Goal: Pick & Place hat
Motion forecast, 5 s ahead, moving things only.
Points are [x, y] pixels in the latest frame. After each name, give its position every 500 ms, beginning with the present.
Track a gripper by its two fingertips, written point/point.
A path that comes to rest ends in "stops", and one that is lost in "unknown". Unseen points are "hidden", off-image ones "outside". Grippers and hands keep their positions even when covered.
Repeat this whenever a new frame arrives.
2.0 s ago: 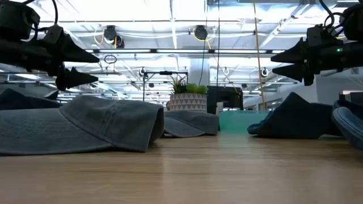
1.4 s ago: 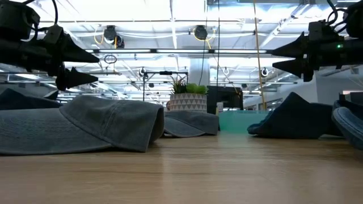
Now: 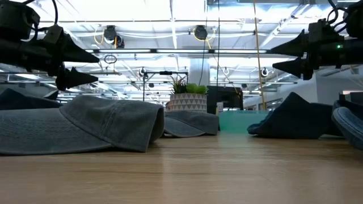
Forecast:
robot's right gripper: [271, 57]/[273, 70] [267, 39]/[272, 52] [262, 13]/[269, 27] [256, 3]/[263, 21] outside/[247, 19] outside outside outside outside outside [356, 3]/[290, 43]

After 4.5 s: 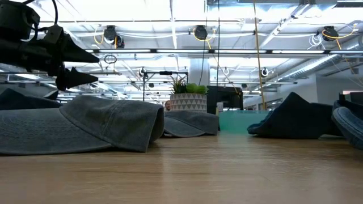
blue denim cap: [353, 125] [353, 125] [353, 125] [353, 125] [354, 124] [357, 120] [360, 114] [361, 108] [312, 82] [263, 56] [223, 33]
robot's right gripper: outside [356, 3]/[290, 43] outside/[303, 89] outside/[306, 124] outside/[334, 132] outside/[355, 126] outside outside [271, 40]/[271, 40] [240, 30]/[240, 30] outside

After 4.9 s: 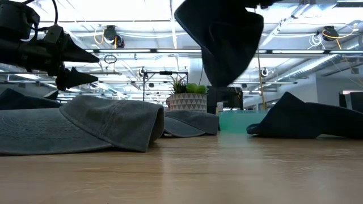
blue denim cap: [223, 35] [222, 26] [221, 18] [220, 11] [219, 8] [217, 5] [208, 4] [202, 3] stops
robot's left gripper: [100, 80]/[101, 61] [100, 80]/[101, 61] [101, 73]/[101, 53] [102, 58]/[100, 29] [103, 51]/[98, 20] [113, 18]/outside outside outside outside outside outside
robot's right gripper: [224, 2]/[224, 2] outside outside outside outside outside outside outside outside stops

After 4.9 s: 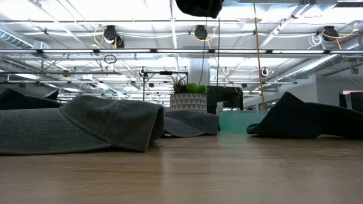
blue denim cap: [199, 3] [203, 2] [192, 0] [172, 1] [152, 1] [135, 4] [129, 4] [146, 5] [166, 6] [174, 8] [176, 7]
robot's right gripper: outside outside outside outside outside outside outside/[199, 13] outside/[197, 12] outside/[196, 7] outside/[195, 0] outside

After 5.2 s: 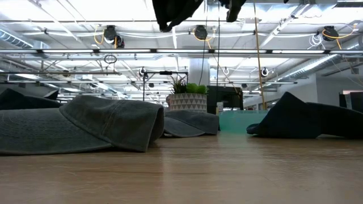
blue denim cap: [176, 7] [176, 6] hidden hidden hidden [195, 0] [211, 5] [237, 12] [243, 37] [246, 61] [249, 79]
robot's right gripper: outside outside outside outside outside outside outside outside [233, 12]/[233, 12] [233, 35]/[233, 35] [236, 50]/[236, 50]

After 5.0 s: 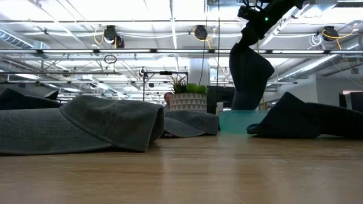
blue denim cap: [249, 79] [248, 91] [253, 96] [257, 101] [261, 106] [260, 111] stops
robot's left gripper: outside outside outside outside outside outside outside [85, 0]/outside outside outside [119, 1]/outside
robot's right gripper: [236, 50]/[236, 50] [237, 64]/[237, 64] [248, 79]/[248, 79] [252, 89]/[255, 86] [256, 76]/[262, 70] [244, 51]/[251, 50] [235, 16]/[242, 20] [229, 5]/[236, 12] outside outside outside

